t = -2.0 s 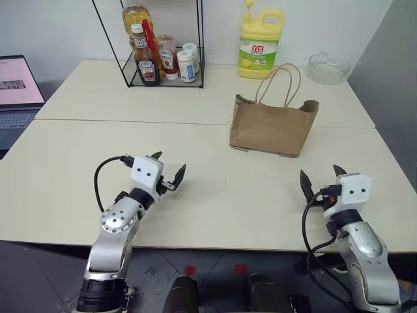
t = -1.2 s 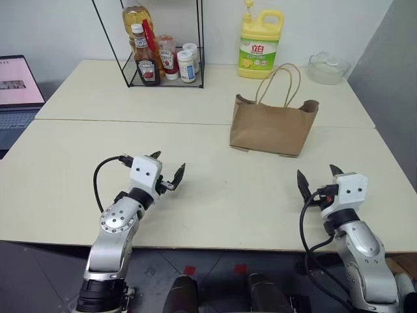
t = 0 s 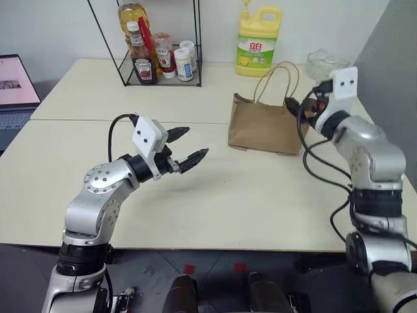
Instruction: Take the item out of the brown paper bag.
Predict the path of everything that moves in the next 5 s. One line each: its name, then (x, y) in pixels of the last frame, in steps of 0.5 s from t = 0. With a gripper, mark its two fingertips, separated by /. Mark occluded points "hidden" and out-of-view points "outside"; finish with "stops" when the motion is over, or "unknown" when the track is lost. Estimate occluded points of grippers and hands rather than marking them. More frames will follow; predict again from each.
brown paper bag: (272, 123) (272, 123) (270, 122) (263, 117) (231, 111) (201, 116) (195, 123) (200, 127) (204, 130) (207, 131) (208, 130)
left gripper: (190, 128)/(208, 149) (190, 127)/(208, 148) (186, 127)/(204, 147) (168, 131)/(189, 149) (151, 145)/(171, 161) (143, 158)/(163, 173) (140, 157)/(162, 172) (142, 154)/(164, 169) (144, 151)/(166, 166) (146, 143)/(168, 159) (137, 117)/(161, 136)
right gripper: (285, 98)/(308, 93) (277, 88)/(300, 81) (278, 77)/(286, 74) (264, 64)/(267, 62) (228, 51)/(231, 48) (189, 56)/(192, 53) (180, 64)/(183, 61) (187, 71)/(190, 68) (195, 79)/(199, 74) (211, 96)/(222, 80) (244, 136)/(257, 115)

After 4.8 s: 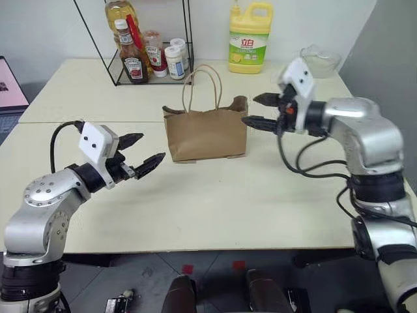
brown paper bag: (206, 130) (212, 130) (216, 129) (217, 130) (218, 132) (218, 138) (219, 149) (216, 173) (218, 175) (220, 177) (220, 177)
left gripper: (144, 134)/(166, 153) (127, 90)/(154, 110) (156, 73)/(174, 83) (170, 87)/(179, 100) (184, 101)/(184, 117) (197, 117)/(192, 132) (202, 141)/(198, 149) (208, 172)/(205, 175) (210, 181)/(200, 195) (211, 189)/(195, 215) (220, 195)/(202, 218)
right gripper: (241, 119)/(253, 99) (249, 162)/(263, 140) (250, 158)/(268, 136) (249, 159)/(268, 137) (248, 159)/(268, 137) (249, 167)/(266, 143) (251, 177)/(266, 150) (251, 187)/(267, 161) (247, 207)/(259, 178) (243, 227)/(252, 195) (241, 232)/(250, 199)

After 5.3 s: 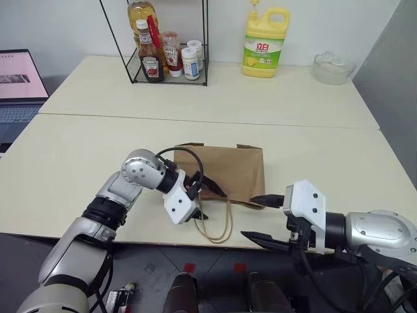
brown paper bag: (220, 177) (220, 176) (220, 176) (220, 178) (220, 175) (221, 172) (224, 171) (223, 170) (224, 171) (225, 169) (227, 166)
left gripper: (227, 196)/(208, 218) (227, 203)/(221, 209) (229, 196)/(225, 199) (229, 194)/(225, 197) (232, 188)/(229, 191) (235, 182)/(232, 185) (236, 182)/(233, 186) (237, 183)/(234, 187) (235, 179)/(232, 182) (236, 161)/(234, 164) (240, 137)/(238, 140)
right gripper: (240, 232)/(250, 200) (247, 237)/(252, 204) (250, 249)/(249, 218) (236, 252)/(231, 226) (230, 246)/(224, 222) (235, 251)/(229, 227) (232, 240)/(228, 217) (225, 220)/(223, 201) (220, 218)/(219, 212) stops

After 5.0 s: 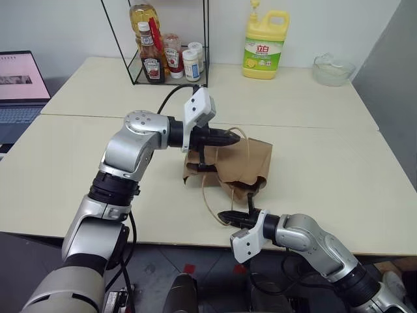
brown paper bag: (227, 166) (223, 165) (224, 164) (227, 161) (225, 162) (226, 161) (226, 158) (225, 157) (224, 156) (225, 155) (224, 159)
left gripper: (240, 137)/(238, 140) (242, 115)/(240, 118) (244, 112)/(242, 115) (244, 114)/(243, 117) (246, 117)/(245, 120) (247, 116)/(246, 119) stops
right gripper: (219, 217)/(218, 214) (218, 220)/(216, 218) (220, 221)/(219, 218) (232, 216)/(231, 200) (238, 200)/(243, 181) (210, 176)/(208, 154) (208, 176)/(214, 160) (209, 177)/(220, 156) (210, 171)/(222, 151) (212, 171)/(223, 151) (212, 174)/(221, 152)

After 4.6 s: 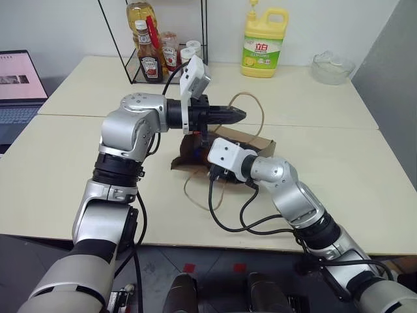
orange drink bottle with blue cap: (223, 160) (223, 164) (224, 165) (225, 164) (220, 164) (213, 163) (217, 164) (247, 154) (298, 130) (317, 158) (321, 168)
right gripper: (211, 171)/(222, 151) (212, 175)/(220, 153) (214, 176)/(220, 153) (215, 176)/(220, 152) (212, 176)/(215, 152) (207, 176)/(211, 149) (214, 180)/(216, 147) (245, 173)/(247, 137) (291, 151)/(302, 115) (310, 172)/(311, 148) (305, 180)/(306, 154)

